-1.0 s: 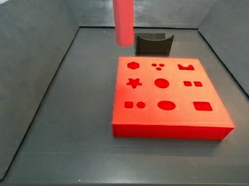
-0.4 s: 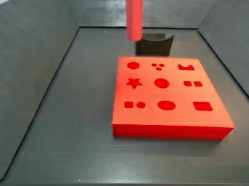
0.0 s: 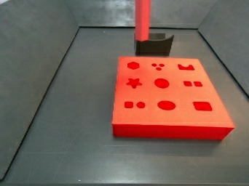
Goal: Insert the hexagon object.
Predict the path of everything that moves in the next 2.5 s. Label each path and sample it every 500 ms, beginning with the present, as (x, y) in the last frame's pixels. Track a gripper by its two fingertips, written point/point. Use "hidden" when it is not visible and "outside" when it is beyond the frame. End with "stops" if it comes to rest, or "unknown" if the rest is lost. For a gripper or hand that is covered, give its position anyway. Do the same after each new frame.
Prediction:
red hexagonal peg: (143, 4) (141, 20) (138, 32) (136, 38) (136, 47) (136, 52)
gripper: outside (149, 2)/(133, 4) (144, 14)/(129, 17) (143, 18)/(128, 21) (141, 25)/(127, 29) (142, 40)/(128, 43)

